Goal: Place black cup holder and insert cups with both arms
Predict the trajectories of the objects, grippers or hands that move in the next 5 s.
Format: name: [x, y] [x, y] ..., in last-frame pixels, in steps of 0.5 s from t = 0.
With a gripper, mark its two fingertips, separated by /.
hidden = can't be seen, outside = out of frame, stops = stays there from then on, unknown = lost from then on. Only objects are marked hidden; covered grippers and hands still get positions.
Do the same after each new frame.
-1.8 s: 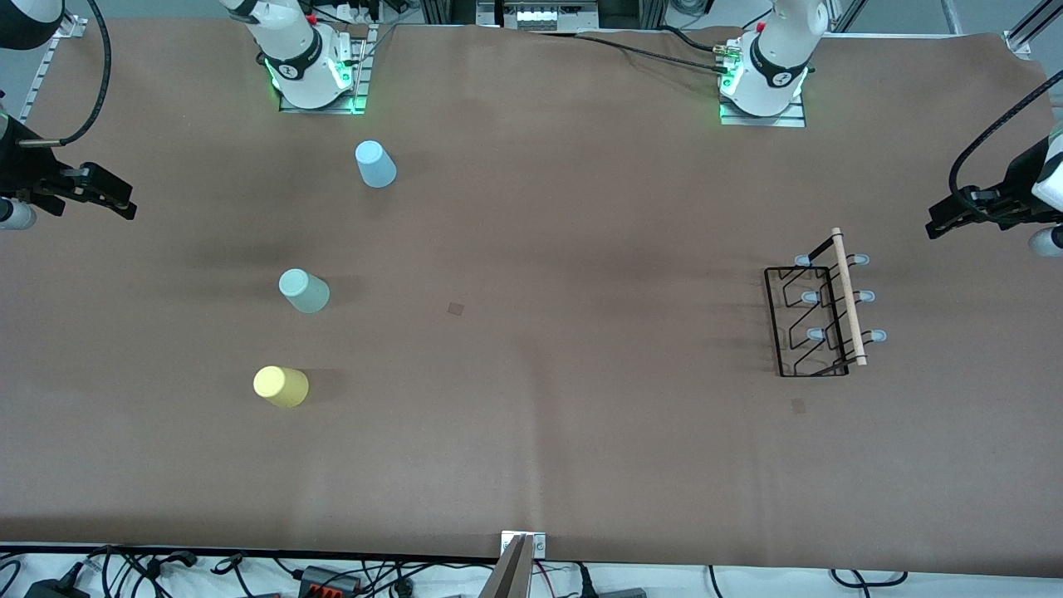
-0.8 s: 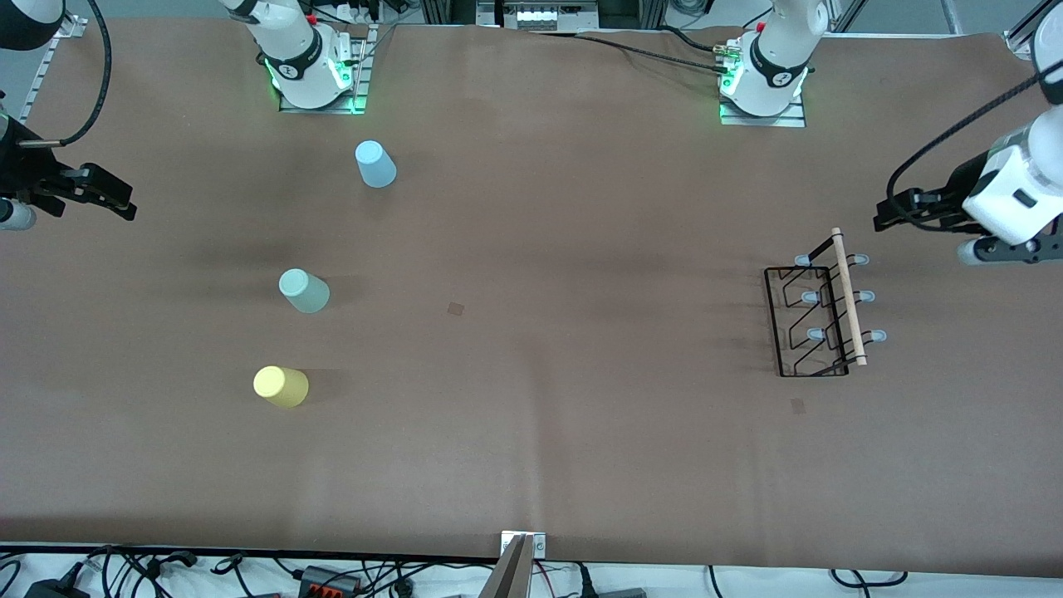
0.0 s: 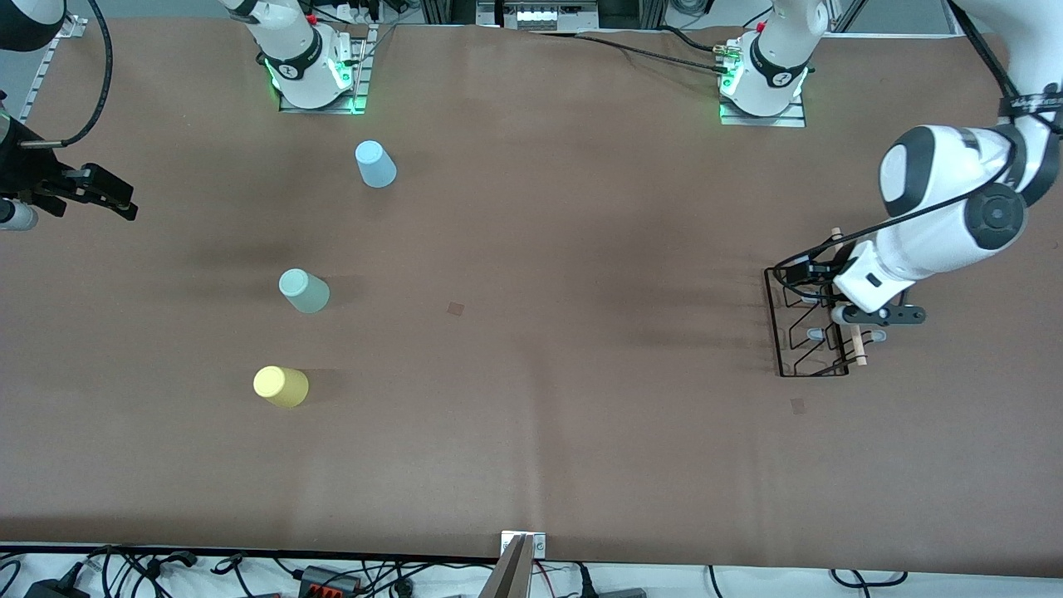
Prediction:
black wire cup holder with wooden handle: [821, 311] [821, 311] [821, 311] [818, 311] [814, 311] [778, 305] [692, 291] [606, 277] [542, 267] [525, 266] [521, 265]
robot's left gripper: [792, 283]/[840, 284] [788, 280]/[835, 281] [809, 276]/[858, 279] [819, 283]/[863, 286] [829, 285]/[838, 286] [823, 282]/[831, 283] [717, 254]/[727, 254] [583, 236]/[592, 237] [540, 242]/[549, 243] [519, 238]/[527, 238] [507, 235]/[523, 235]
robot's right gripper: [65, 212]/[131, 215] [100, 232]/[160, 235] [162, 259]/[214, 259] [196, 272]/[247, 270] [238, 276]/[286, 274] [262, 280]/[308, 280] [271, 283]/[316, 284] [272, 285]/[316, 287] [272, 285]/[315, 288] [281, 286]/[311, 287] [274, 290]/[305, 291]

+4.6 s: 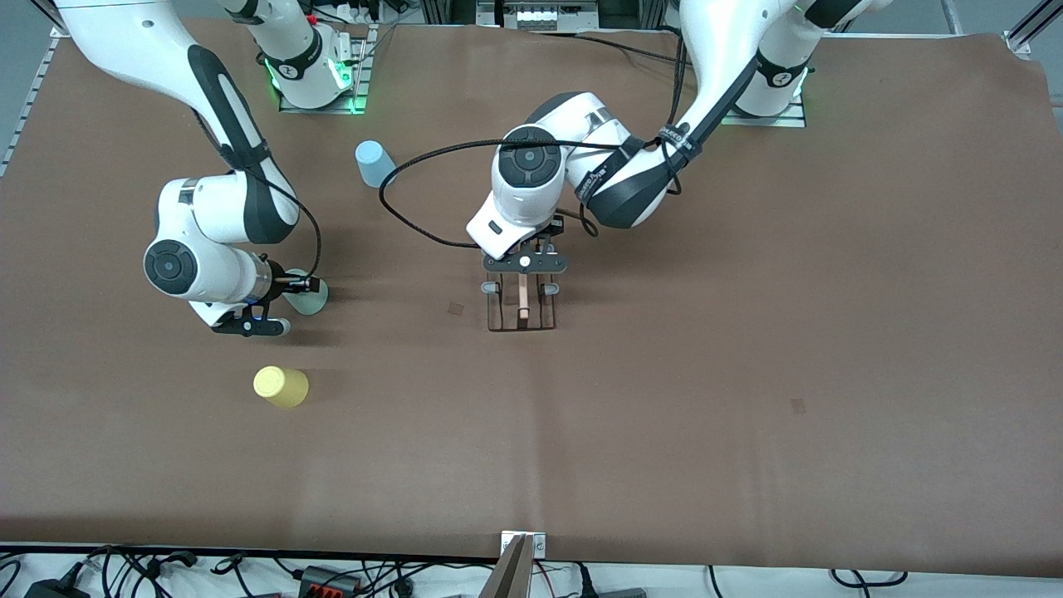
pale green cup: [304, 291] [294, 295] [313, 284] [362, 260] [430, 228] [474, 213] hidden hidden hidden hidden [492, 219]
robot's left gripper: [517, 238]/[525, 238] [503, 235]/[525, 236] [514, 258]/[563, 256] [634, 276]/[690, 273] [730, 270]/[792, 270] [888, 246]/[957, 241] [873, 236]/[939, 230] [875, 230]/[940, 222] stops
robot's right gripper: [281, 286]/[311, 288] [269, 290]/[301, 291] [289, 280]/[323, 277] [324, 261]/[358, 255] [404, 220]/[438, 211] [444, 202]/[477, 195] [455, 208]/[488, 203] [465, 206]/[498, 200] [469, 219]/[501, 214] [455, 221]/[503, 214] [366, 260]/[421, 262]

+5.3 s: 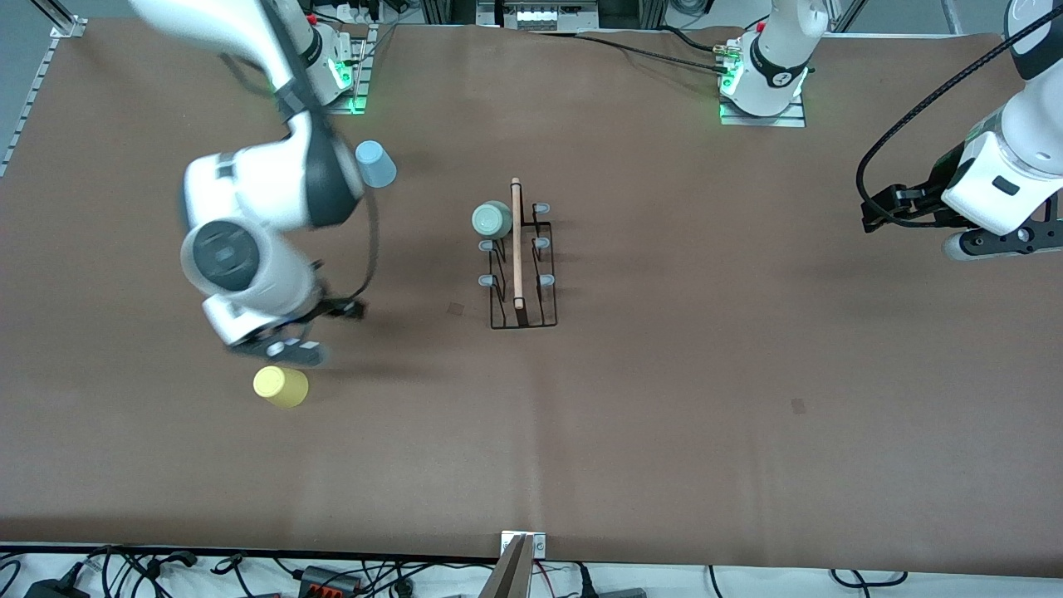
yellow cup: [281, 385] [281, 385] [281, 385] [281, 385] [282, 384] [294, 375] [364, 346] [449, 297] [482, 283] [490, 286] [492, 290]
robot's right gripper: [292, 305]/[346, 315] [223, 362]/[275, 370] [235, 383]/[281, 389] [244, 384]/[289, 389] [253, 384]/[289, 386] [262, 378]/[294, 379] [341, 343]/[376, 337] [430, 289]/[466, 281] [457, 278]/[492, 271] [469, 290]/[503, 284] [473, 289]/[507, 284]

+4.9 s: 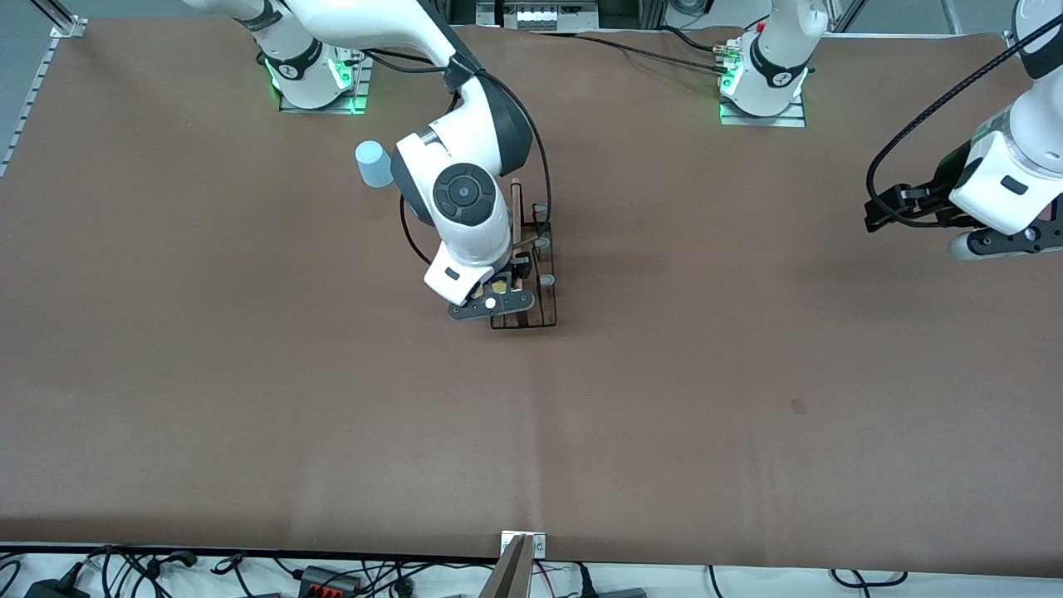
robot's right gripper: [473, 289]/[507, 284] [465, 289]/[514, 282] [460, 281]/[511, 276] [372, 296]/[428, 301] [251, 305]/[310, 313] [132, 304]/[188, 320] [44, 291]/[105, 300] [54, 258]/[118, 265] [64, 224]/[128, 228] [64, 209]/[128, 212] [68, 209]/[132, 212]

